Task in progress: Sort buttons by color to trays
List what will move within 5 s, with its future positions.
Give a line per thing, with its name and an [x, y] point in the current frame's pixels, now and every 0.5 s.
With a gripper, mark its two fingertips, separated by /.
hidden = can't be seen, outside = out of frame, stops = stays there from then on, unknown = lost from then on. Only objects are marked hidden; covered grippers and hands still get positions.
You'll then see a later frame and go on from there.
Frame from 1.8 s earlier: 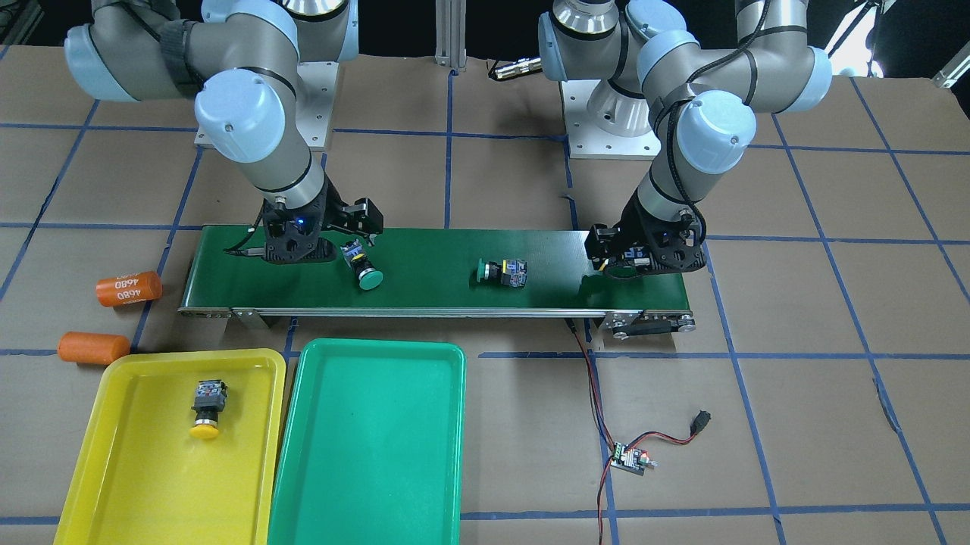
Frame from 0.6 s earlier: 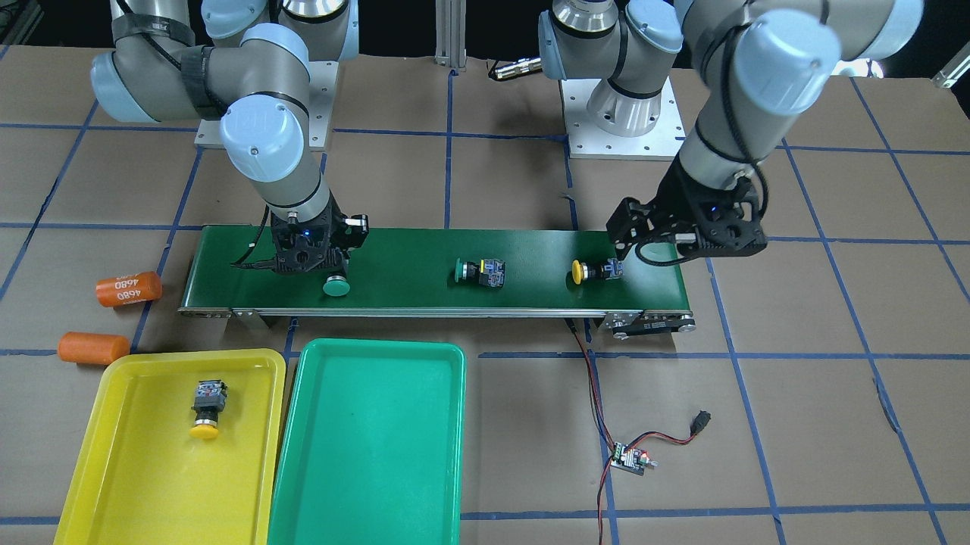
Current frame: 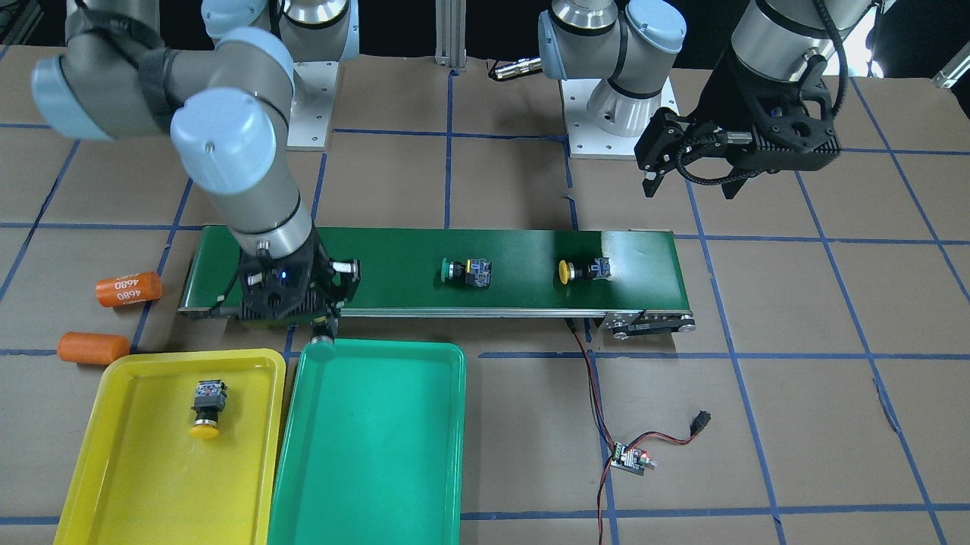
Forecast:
green push button: [323, 329] [355, 381] [368, 403] stops
green push button: [465, 272] [456, 272] [447, 272] [438, 272] [430, 272] [423, 272] [416, 271] [404, 272] [392, 272] [381, 272] [370, 270]
yellow push button: [585, 271] [575, 270] [567, 269] [558, 269] [549, 269] [543, 269] [536, 269] [524, 269] [512, 269] [502, 269] [493, 269]
robot's left gripper: [722, 194]/[650, 191] [727, 186]/[654, 184] [728, 175]/[655, 173] stops
robot's right gripper: [337, 310]/[314, 313] [350, 379]/[326, 382] [359, 371]/[297, 378] [324, 322]/[261, 312] [310, 252]/[258, 220] [315, 252]/[279, 211] [350, 274]/[322, 231] [368, 274]/[344, 231] [380, 277]/[357, 234] [385, 280]/[361, 238] [384, 282]/[362, 243]

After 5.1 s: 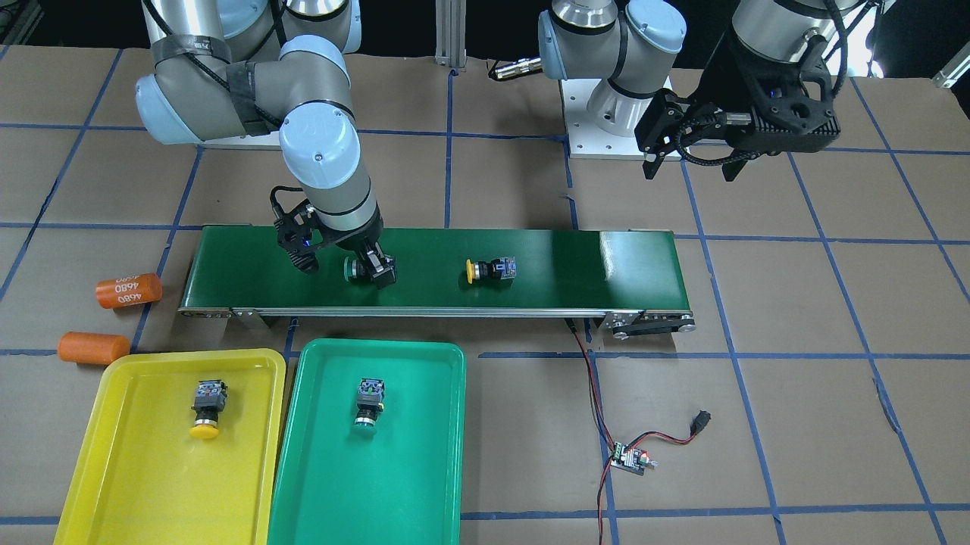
green push button: [368, 269] [343, 294] [317, 318] [301, 352] [329, 371] [328, 376] [328, 380] stops
yellow push button: [491, 269] [480, 269] [470, 269] [462, 269] [450, 269] [441, 269] [432, 268] [423, 268] [409, 268] [396, 268] [384, 268]
robot's left gripper: [722, 176]/[650, 173] [722, 176]/[649, 173] [724, 175]/[651, 173] [724, 176]/[651, 173] [721, 176]/[649, 174] [722, 175]/[650, 172] [716, 163]/[644, 159] stops
robot's right gripper: [383, 282]/[363, 245] [374, 277]/[365, 262] [350, 309]/[336, 297] [320, 361]/[303, 351] [340, 378]/[320, 371] [346, 365]/[293, 348] [330, 301]/[280, 274] [362, 286]/[327, 246] [381, 289]/[352, 247] [393, 292]/[364, 249] [400, 290]/[373, 247]

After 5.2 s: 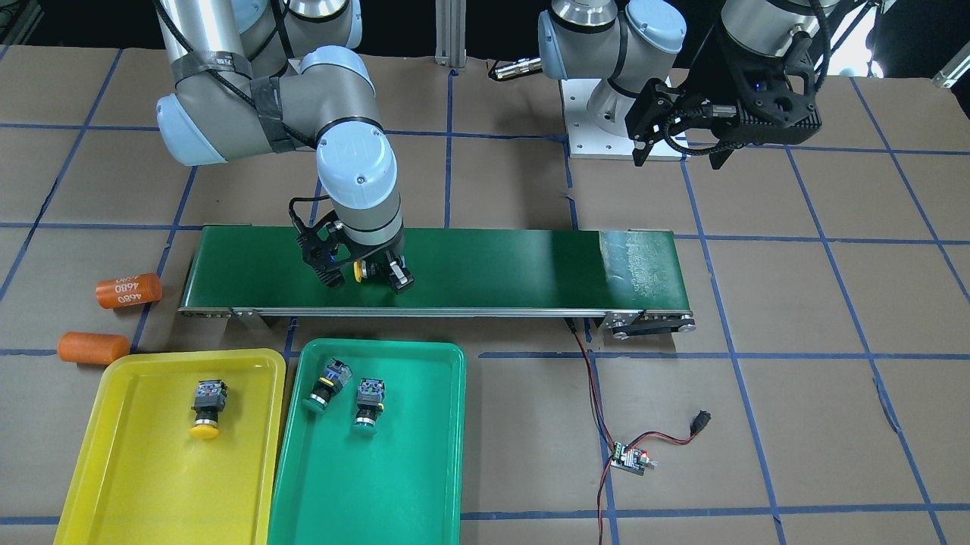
yellow push button: [379, 268] [336, 300] [294, 332] [277, 358] [260, 385] [252, 399] stops
robot's left gripper: [709, 164]/[639, 161] [711, 165]/[641, 161] [712, 165]/[642, 162] [718, 165]/[647, 162] [718, 165]/[648, 162] [717, 165]/[647, 162] [721, 163]/[650, 160] [742, 160]/[667, 159] stops
robot's right gripper: [399, 288]/[375, 251] [381, 286]/[370, 271] [315, 332]/[298, 319] [272, 370]/[250, 367] [257, 387]/[234, 389] [259, 387]/[221, 391] [255, 325]/[183, 330] [253, 191]/[177, 190] [269, 133]/[197, 130] [268, 141]/[196, 137] [267, 141]/[195, 137]

